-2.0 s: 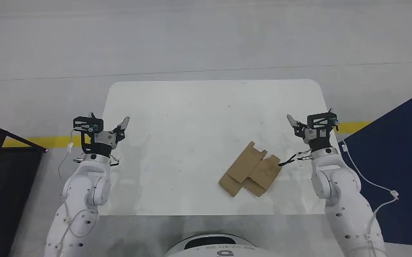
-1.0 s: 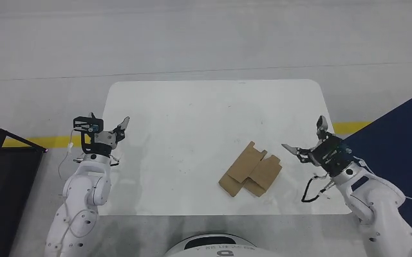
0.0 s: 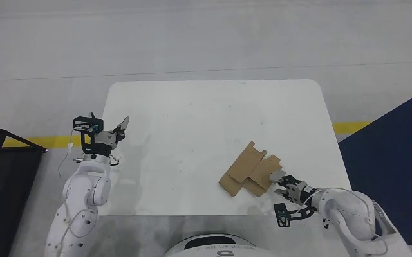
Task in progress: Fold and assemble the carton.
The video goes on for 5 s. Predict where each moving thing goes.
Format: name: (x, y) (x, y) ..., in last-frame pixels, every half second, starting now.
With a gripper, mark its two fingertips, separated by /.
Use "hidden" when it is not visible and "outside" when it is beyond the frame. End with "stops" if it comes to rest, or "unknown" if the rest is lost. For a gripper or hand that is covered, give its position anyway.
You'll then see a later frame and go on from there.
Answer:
brown cardboard carton: (250, 170) (248, 166) (258, 130) (252, 114) (248, 84) (245, 74) (232, 70) (223, 65) (227, 63) (230, 61) (216, 74)
robot's right gripper: (276, 193)/(271, 172) (265, 178)/(264, 174) (279, 130)/(279, 129) (271, 133)/(271, 132) (272, 96)/(272, 96) (269, 94)/(269, 95) (254, 88)/(254, 88) (226, 103)/(226, 103) (234, 103)/(234, 103) (235, 102)/(235, 101) (221, 110)/(221, 110)

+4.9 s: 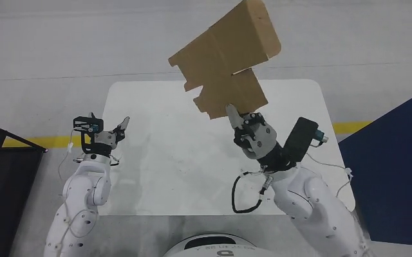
brown cardboard carton: (225, 62) (195, 112) (217, 109) (222, 103) (227, 102) (223, 105) (213, 106) (195, 105) (190, 105) stops
robot's left gripper: (90, 115)/(133, 120) (91, 115)/(133, 120) (91, 115)/(133, 120) (153, 120)/(157, 110) (195, 132)/(178, 111) (205, 120)/(196, 107) (200, 114)/(198, 111) (185, 108)/(180, 106) (182, 107)/(178, 105) (185, 106)/(182, 104) (184, 107)/(181, 105)
robot's right gripper: (226, 104)/(227, 104) (225, 121)/(225, 121) (239, 117)/(239, 116) (246, 108)/(246, 108) (248, 111)/(248, 111) (242, 114)/(242, 113) (234, 117)/(233, 110) (242, 114)/(271, 85) (225, 133)/(273, 88) (192, 145)/(212, 109) (198, 127)/(208, 107)

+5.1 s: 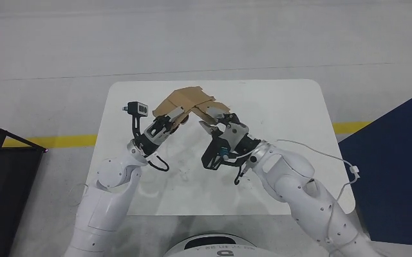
brown cardboard carton: (191, 107) (196, 111) (190, 123) (185, 134) (180, 146) (186, 139) (188, 128) (181, 111) (178, 102) (179, 102) (186, 103)
robot's left gripper: (186, 107)/(183, 106) (184, 113)/(181, 109) (144, 115)/(141, 103) (154, 119)/(161, 110) (174, 125)/(141, 112) (186, 132)/(168, 123) (181, 119)/(179, 117) (175, 99)/(176, 96) (166, 92)/(165, 90) (167, 93)/(165, 91) (175, 93)/(174, 92)
robot's right gripper: (198, 124)/(208, 105) (196, 119)/(196, 118) (198, 138)/(198, 138) (191, 155)/(190, 155) (187, 160)/(187, 160) (191, 159)/(191, 159) (212, 154)/(195, 140) (223, 147)/(205, 122) (223, 124)/(257, 89) (220, 129)/(248, 101) (225, 101)/(222, 111)

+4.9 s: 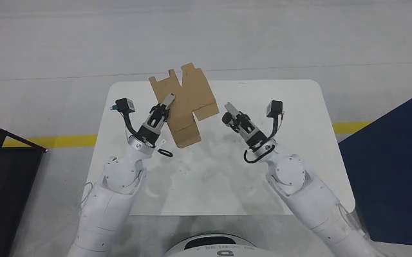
brown cardboard carton: (185, 103) (191, 105) (197, 107) (209, 114) (199, 126) (199, 120) (227, 95) (207, 125) (205, 124) (208, 117) (209, 119)
robot's left gripper: (174, 93)/(174, 92) (182, 96)/(181, 94) (184, 99)/(184, 96) (173, 117)/(169, 101) (179, 119)/(169, 100) (176, 124)/(167, 106) (154, 120)/(144, 102) (162, 110)/(150, 100) (162, 117)/(149, 107) (177, 119)/(159, 106) (184, 116)/(163, 98)
robot's right gripper: (227, 103)/(226, 113) (218, 104)/(214, 111) (216, 107)/(215, 107) (221, 111)/(222, 111) (208, 132)/(208, 132) (213, 127)/(213, 127) (246, 111)/(246, 111) (219, 121)/(219, 121) (218, 119)/(218, 119) (223, 111)/(223, 111) (221, 121)/(221, 121)

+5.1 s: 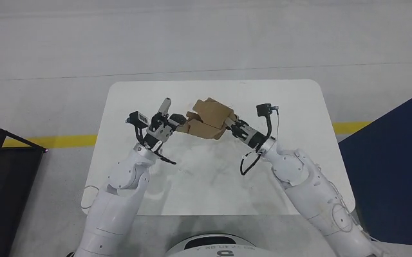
brown cardboard carton: (209, 120) (212, 111) (211, 111) (199, 125) (201, 124) (204, 122) (206, 121) (204, 125) (200, 128) (196, 131) (200, 129)
robot's left gripper: (183, 117)/(165, 99) (189, 123)/(186, 114) (186, 123)/(183, 111) (190, 121)/(186, 110) (188, 122)/(184, 111) (181, 122)/(170, 111) (178, 124)/(168, 114) (182, 127)/(161, 114) (183, 123)/(168, 113) (180, 120)/(175, 116) (184, 121)/(180, 118)
robot's right gripper: (223, 117)/(223, 117) (227, 107)/(227, 107) (222, 110)/(222, 110) (212, 129)/(212, 129) (218, 125)/(218, 125) (223, 123)/(223, 122) (222, 127)/(222, 126) (220, 131)/(220, 130) (216, 134)/(216, 134) (213, 136)/(214, 136) (211, 141)/(229, 119)

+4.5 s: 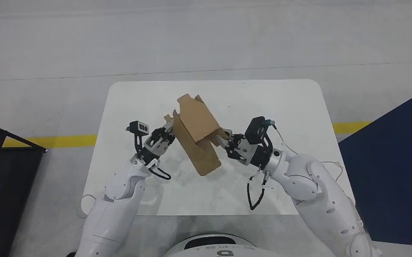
brown cardboard carton: (196, 131) (200, 129) (205, 128) (205, 126) (199, 118) (203, 118) (203, 120) (205, 124) (209, 125) (217, 117) (205, 111)
robot's left gripper: (180, 120)/(175, 116) (184, 121)/(180, 118) (189, 124)/(185, 121) (187, 124)/(183, 121) (180, 116)/(175, 113) (185, 115)/(181, 113) (184, 115)/(180, 114) (186, 117)/(182, 116) (192, 123)/(189, 122) (188, 125)/(184, 124) (189, 127)/(192, 129)
robot's right gripper: (213, 136)/(214, 136) (211, 141)/(229, 119) (214, 139)/(235, 115) (216, 138)/(242, 111) (244, 110)/(245, 105) (226, 121)/(224, 125) (224, 116)/(221, 123) (222, 115)/(216, 126) (221, 115)/(219, 118) (226, 108)/(226, 108) (214, 103)/(214, 103)

